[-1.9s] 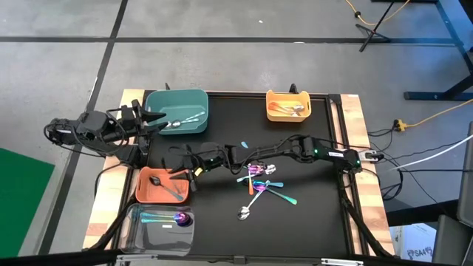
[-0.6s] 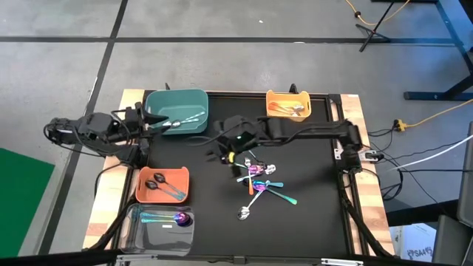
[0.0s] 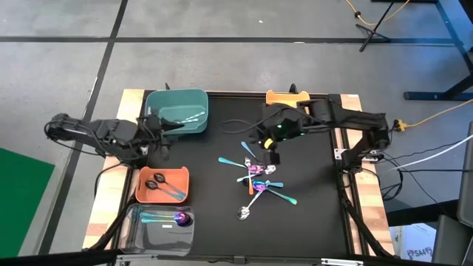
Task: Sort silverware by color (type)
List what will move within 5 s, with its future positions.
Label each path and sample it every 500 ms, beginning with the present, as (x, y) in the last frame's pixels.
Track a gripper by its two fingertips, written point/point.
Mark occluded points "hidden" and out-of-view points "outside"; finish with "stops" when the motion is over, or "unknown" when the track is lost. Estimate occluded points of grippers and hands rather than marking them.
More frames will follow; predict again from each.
iridescent spoon with teal handle: (275, 193) (275, 193) (275, 193) (275, 193) (275, 193) (275, 193) (275, 193) (275, 193) (269, 194) (259, 191) (234, 170)
robot's left gripper: (186, 127)/(188, 135) (202, 137)/(204, 145) (205, 140)/(207, 148) (205, 140)/(207, 148) (205, 140)/(207, 148) (205, 140)/(207, 148) (205, 140)/(207, 148) (205, 140)/(207, 148) (205, 140)/(207, 148) (206, 139)/(208, 148) (197, 136)/(198, 145)
robot's right gripper: (249, 143)/(249, 138) (267, 143)/(267, 138) (282, 166)/(283, 163) (281, 191)/(282, 187) (280, 196)/(281, 192) (280, 199)/(281, 196) (281, 199)/(282, 196) (281, 198)/(282, 197) (279, 198)/(279, 198) (270, 196)/(270, 196) (239, 174)/(239, 174)

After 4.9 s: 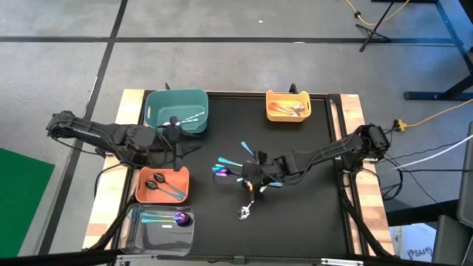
iridescent spoon with teal handle: (237, 176) (220, 146) (214, 134) (213, 137) (212, 138) (212, 138) (212, 138) (211, 138) (209, 139) (199, 152) (178, 185)
robot's left gripper: (201, 138)/(202, 147) (182, 128)/(182, 136) (191, 129)/(191, 138) (208, 132)/(209, 141) (213, 134)/(214, 144) (213, 136)/(214, 141) (213, 138)/(214, 139) (213, 138)/(214, 139) (213, 139)/(214, 140) (211, 158)/(211, 158) (181, 197)/(181, 198)
robot's right gripper: (244, 179)/(244, 179) (224, 148)/(224, 148) (210, 136)/(210, 136) (210, 140)/(210, 140) (210, 141)/(210, 141) (210, 141)/(210, 141) (210, 142)/(210, 142) (210, 143)/(210, 140) (228, 149)/(228, 141) (259, 145)/(259, 138) (259, 145)/(259, 138)

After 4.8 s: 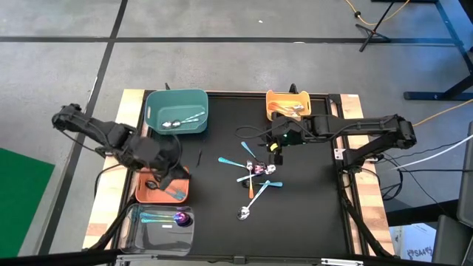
iridescent spoon with teal handle: (184, 171) (169, 205) (161, 224) stops
robot's left gripper: (191, 178)/(191, 179) (164, 220)/(164, 221) (159, 226)/(160, 227) (161, 223)/(161, 225) (161, 221)/(161, 223) (162, 221)/(162, 222) (161, 219)/(162, 223) (164, 217)/(165, 222) (165, 219)/(165, 224) (172, 223)/(172, 229) (190, 213)/(190, 218)
robot's right gripper: (259, 145)/(259, 138) (259, 145)/(260, 138) (260, 145)/(260, 138) (259, 145)/(260, 138) (259, 149)/(260, 142) (259, 150)/(260, 142) (259, 148)/(260, 141) (260, 140)/(261, 133) (258, 160)/(256, 153) (263, 182)/(260, 175) (265, 189)/(262, 182)

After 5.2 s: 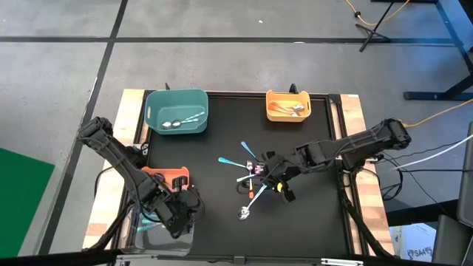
silver spoon with pale blue handle: (253, 200) (253, 200) (253, 200) (253, 200) (253, 200) (253, 199) (253, 198) (253, 200) (252, 198) (252, 196) (244, 176)
robot's left gripper: (195, 206)/(196, 211) (196, 205)/(197, 210) (198, 205)/(198, 210) (198, 205)/(199, 210) (199, 205)/(199, 210) (199, 205)/(199, 210) (199, 205)/(199, 210) (198, 206)/(198, 211) (193, 211)/(193, 217) (191, 212)/(191, 218) (180, 214)/(181, 220)
robot's right gripper: (264, 190)/(261, 183) (262, 197)/(259, 190) (260, 196)/(257, 190) (259, 197)/(256, 191) (259, 199)/(256, 193) (259, 197)/(257, 195) (259, 197)/(258, 196) (258, 200)/(258, 200) (259, 201)/(259, 201) (259, 194)/(258, 194) (257, 179)/(257, 179)

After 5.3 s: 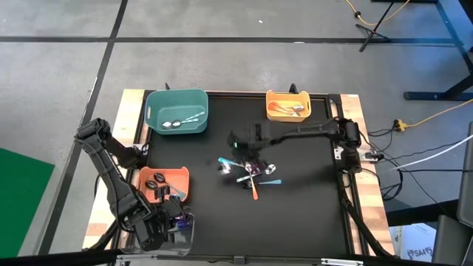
silver spoon with pale blue handle: (237, 160) (218, 126) (217, 119) (220, 126) (220, 132) (220, 133) (220, 134) (220, 134) (220, 134) (220, 134) (212, 119)
robot's left gripper: (180, 215)/(181, 220) (197, 188)/(199, 193) (205, 161)/(207, 166) (219, 139)/(220, 144) (223, 133)/(224, 137) (219, 135)/(220, 139) (214, 135)/(214, 140) (214, 136)/(214, 139) (214, 137)/(214, 138) (214, 137)/(214, 138) (210, 122)/(210, 123)
robot's right gripper: (245, 158)/(244, 157) (222, 121)/(222, 120) (219, 117)/(219, 117) (231, 130)/(231, 129) (227, 137)/(227, 136) (224, 140)/(224, 140) (223, 142)/(223, 141) (222, 141)/(222, 141) (222, 140)/(222, 139) (227, 134)/(227, 126) (251, 121)/(251, 113)

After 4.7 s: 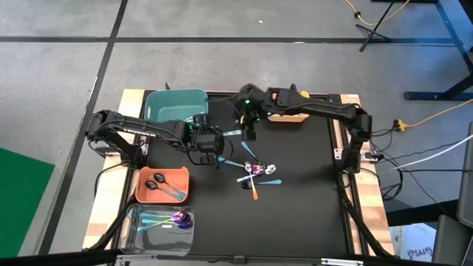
silver spoon with pale blue handle: (220, 134) (209, 111) (187, 114) (181, 118) (184, 119) (185, 119) (185, 119) (185, 119) (185, 119) (185, 119) hidden
robot's left gripper: (214, 135)/(214, 136) (204, 112)/(204, 113) (184, 112)/(184, 113) (181, 116)/(181, 116) (173, 120)/(174, 120) (172, 121)/(173, 122) (172, 120)/(173, 123) (174, 115)/(176, 119) (191, 102)/(193, 106) (204, 105)/(206, 110) (210, 118)/(210, 123)
robot's right gripper: (233, 128)/(233, 120) (259, 123)/(259, 114) (272, 131)/(273, 123) (266, 136)/(268, 129) (263, 137)/(264, 130) (259, 141)/(261, 134) (258, 144)/(261, 138) (256, 154)/(259, 149) (254, 174)/(258, 169) (253, 180)/(258, 176) (249, 181)/(254, 177)

